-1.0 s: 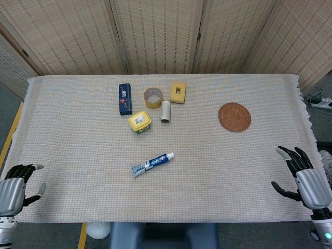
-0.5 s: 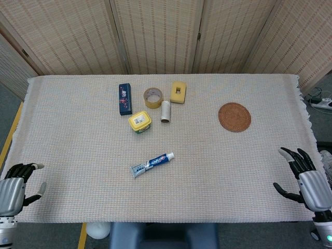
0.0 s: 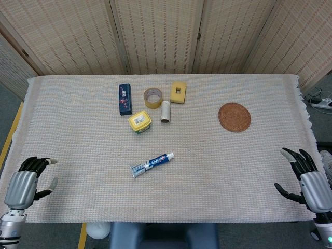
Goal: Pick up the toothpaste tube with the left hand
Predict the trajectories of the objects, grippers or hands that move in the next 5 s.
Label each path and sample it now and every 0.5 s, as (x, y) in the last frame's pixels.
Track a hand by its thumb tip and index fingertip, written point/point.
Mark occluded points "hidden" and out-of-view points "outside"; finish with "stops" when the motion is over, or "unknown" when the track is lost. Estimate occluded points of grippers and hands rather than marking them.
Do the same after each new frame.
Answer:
blue toothpaste tube: (151, 164) (151, 164) (151, 164) (151, 164) (151, 164) (151, 162) (151, 162) (149, 163) (154, 163) (163, 167) (165, 168)
left hand: (57, 178)/(57, 161) (101, 173)/(106, 155) (132, 183)/(145, 157) (146, 181)/(159, 156) (145, 173)/(155, 149) (144, 172)/(154, 151) (151, 170)/(157, 156) (151, 168)/(154, 157) (154, 168)/(156, 157) (164, 171)/(166, 159) (167, 172)/(168, 161)
right hand: (275, 184)/(280, 150) (273, 182)/(279, 149) (273, 181)/(277, 148) (274, 181)/(278, 147) (274, 180)/(279, 147) (274, 180)/(279, 147) (276, 181)/(282, 148) (274, 181)/(279, 147) (256, 176)/(255, 144) (213, 172)/(204, 141) (196, 168)/(186, 137)

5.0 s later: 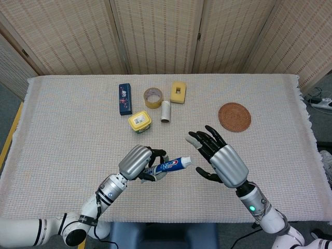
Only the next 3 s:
blue toothpaste tube: (165, 168) (169, 170) (167, 169) (165, 168) (164, 169) (157, 165) (143, 160)
left hand: (167, 172)/(168, 161) (170, 175)/(171, 163) (168, 174)/(170, 162) (166, 173)/(167, 163) (165, 174)/(167, 163) (158, 170)/(159, 160) (139, 167)/(145, 155)
right hand: (196, 168)/(186, 137) (190, 168)/(179, 137) (190, 167)/(179, 136) (189, 165)/(178, 135) (186, 166)/(172, 136) (194, 166)/(182, 136) (220, 166)/(214, 135)

